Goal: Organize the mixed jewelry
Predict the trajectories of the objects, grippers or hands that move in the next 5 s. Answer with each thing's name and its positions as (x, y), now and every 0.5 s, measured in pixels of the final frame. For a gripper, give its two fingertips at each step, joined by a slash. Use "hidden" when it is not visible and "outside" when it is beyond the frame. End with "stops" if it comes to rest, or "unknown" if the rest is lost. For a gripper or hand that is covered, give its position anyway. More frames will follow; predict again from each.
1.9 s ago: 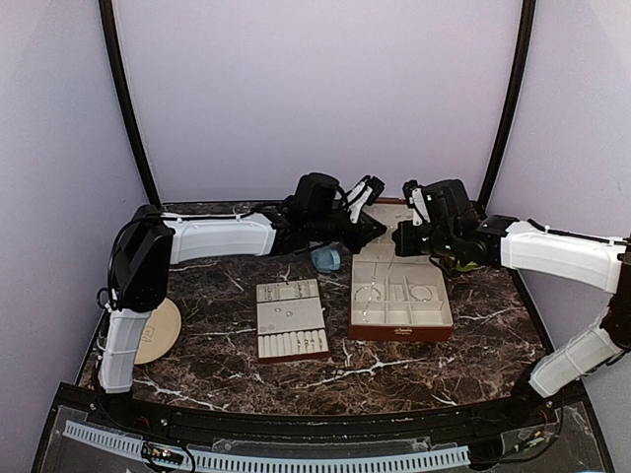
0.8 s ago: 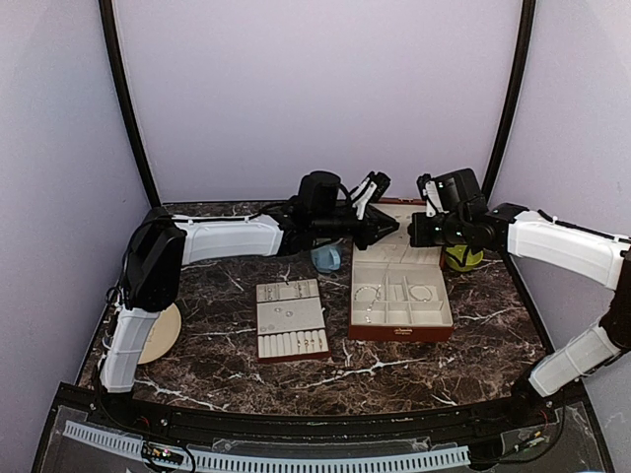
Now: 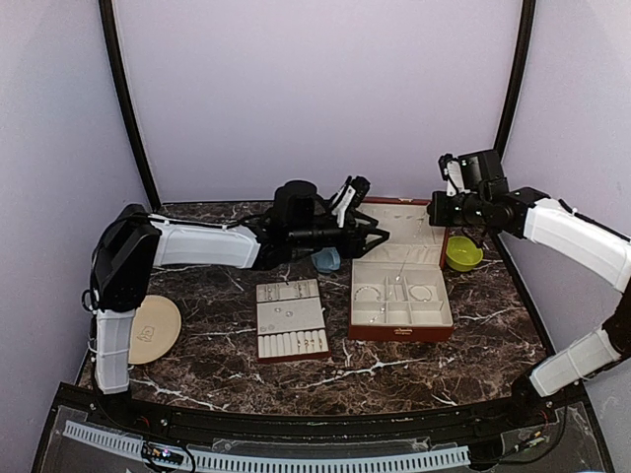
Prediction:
robot's left gripper: (376, 224)/(387, 237) (370, 220)/(382, 235) (372, 228)/(384, 241) (372, 231)/(384, 243) (372, 231)/(384, 243) (373, 232)/(385, 244) (373, 232)/(385, 244) (373, 232)/(385, 244) (352, 238)/(365, 250) (329, 251)/(344, 262) (323, 252)/(339, 263)
robot's right gripper: (429, 209)/(430, 209) (423, 212)/(424, 212) (420, 210)/(421, 210) (424, 212)/(425, 212) (423, 216)/(424, 216) (424, 218)/(425, 218) (422, 219)/(427, 220) (424, 218)/(432, 219) (423, 243)/(435, 245) (402, 267)/(413, 269) (400, 264)/(409, 266)

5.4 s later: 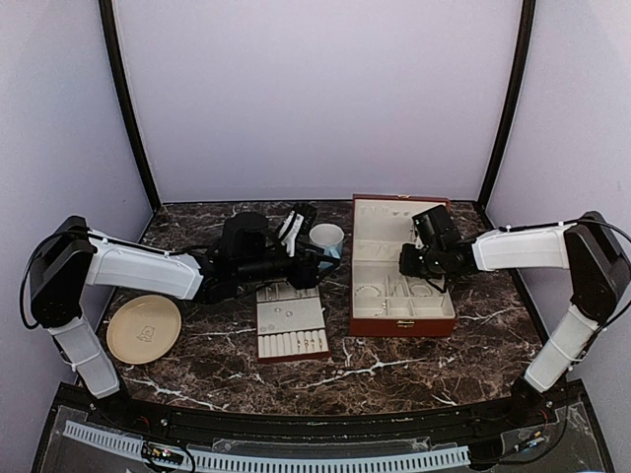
robot's left gripper: (323, 252)/(338, 263) (323, 252)/(338, 263) (323, 252)/(339, 263) (333, 249)/(348, 260) (375, 266)/(389, 278) (376, 271)/(389, 283) (374, 302)/(384, 317) (371, 305)/(381, 320) (393, 259)/(406, 273) (393, 278)/(405, 290) (402, 275)/(408, 281)
robot's right gripper: (401, 263)/(408, 265) (402, 258)/(409, 259) (401, 257)/(406, 258) (407, 253)/(408, 253) (411, 252)/(412, 252) (411, 256)/(412, 256) (411, 252)/(412, 253) (414, 248)/(415, 248) (414, 244)/(415, 245) (415, 241)/(416, 241) (415, 239)/(416, 239)

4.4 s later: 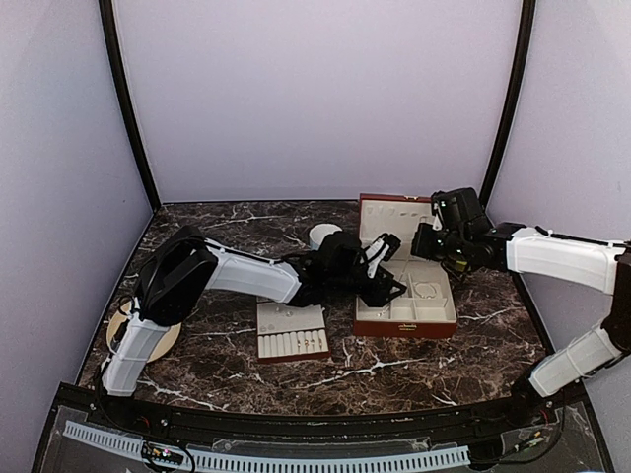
thin silver chain necklace: (404, 266) (404, 266) (405, 266) (408, 262) (411, 256) (411, 253) (411, 253) (412, 251) (417, 244) (420, 239) (421, 238)
robot's left gripper: (392, 278)/(404, 290) (401, 274)/(408, 280) (406, 277)/(408, 279) (409, 274)/(409, 275) (417, 245)/(418, 245) (419, 244)/(420, 244) (418, 245)/(419, 245) (418, 245)/(419, 245) (407, 235)/(421, 247) (391, 242)/(401, 256) (387, 239)/(397, 256)
robot's right gripper: (415, 242)/(416, 242) (415, 239)/(416, 239) (415, 239)/(416, 239) (413, 235)/(430, 241) (424, 252)/(438, 257) (412, 261)/(423, 260) (405, 262)/(412, 261) (404, 260)/(405, 259) (415, 248)/(416, 248) (427, 232)/(427, 232) (426, 232)/(427, 233)

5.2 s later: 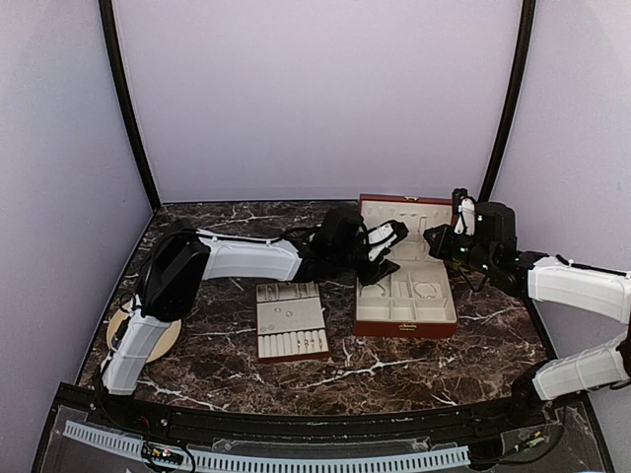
red-brown jewelry box with cream lining: (405, 267) (405, 267) (406, 269) (406, 271) (407, 273) (408, 275) (408, 277) (409, 279) (409, 281) stops
thin silver chain necklace: (421, 238) (421, 238) (423, 241) (425, 243) (428, 245) (430, 247) (432, 250) (434, 252) (436, 254) (438, 256) (441, 259)
robot's left gripper: (389, 253)/(398, 269) (388, 280)/(398, 292) (375, 290)/(384, 303) (363, 296)/(371, 310) (351, 297)/(362, 309) (351, 259)/(367, 265) (347, 266)/(354, 267) (356, 268)/(358, 268) (351, 272)/(352, 272) (340, 286)/(341, 286) (349, 278)/(351, 278)

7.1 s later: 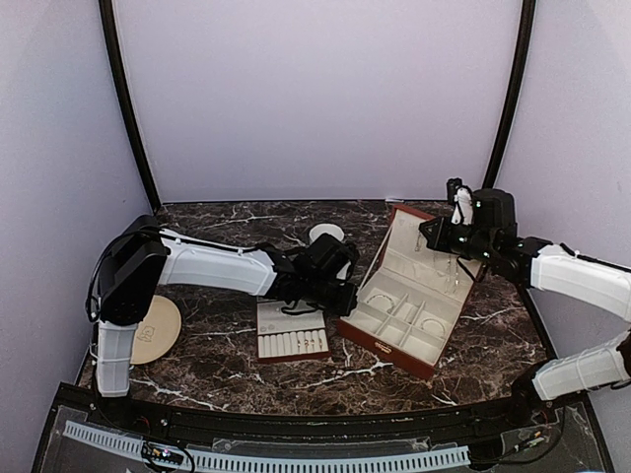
red-brown jewelry box with cream lining: (413, 293) (402, 297) (393, 305) stops
thin silver chain necklace: (450, 268) (434, 265) (425, 272) stops
robot's left gripper: (351, 304)/(355, 305) (340, 311)/(344, 312) (320, 322)/(336, 327) (331, 283)/(351, 292) (382, 270)/(396, 289) (386, 315)/(394, 335) (381, 327)/(388, 348) (382, 327)/(389, 348) (382, 328)/(390, 349) (385, 325)/(395, 347) (399, 274)/(411, 304)
robot's right gripper: (421, 226)/(422, 226) (433, 231)/(434, 231) (428, 241)/(429, 241) (428, 253)/(429, 252) (431, 252)/(432, 252) (431, 257)/(432, 257) (429, 264)/(430, 263) (422, 274)/(423, 274) (419, 274)/(420, 274) (430, 265)/(431, 266) (430, 261)/(431, 261)

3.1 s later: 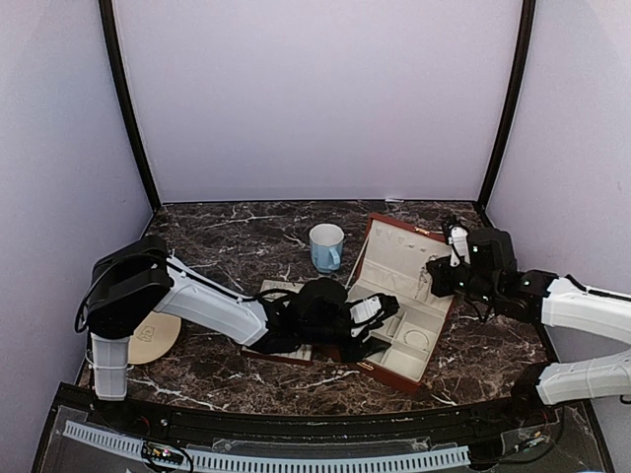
robot's left gripper: (381, 327)/(388, 348) (382, 327)/(389, 348) (382, 328)/(389, 349) (386, 323)/(397, 345) (399, 273)/(411, 303) (403, 277)/(411, 307) (404, 266)/(413, 296) (404, 276)/(408, 298) (404, 283)/(405, 289) (402, 290)/(402, 291) (401, 296)/(401, 297)
robot's right gripper: (429, 264)/(430, 264) (422, 274)/(423, 274) (419, 274)/(420, 274) (430, 265)/(431, 265) (430, 261)/(431, 261) (428, 259)/(429, 259) (427, 258)/(428, 259) (426, 258)/(427, 258) (426, 258)/(427, 258) (426, 252)/(427, 252) (419, 249)/(420, 249)

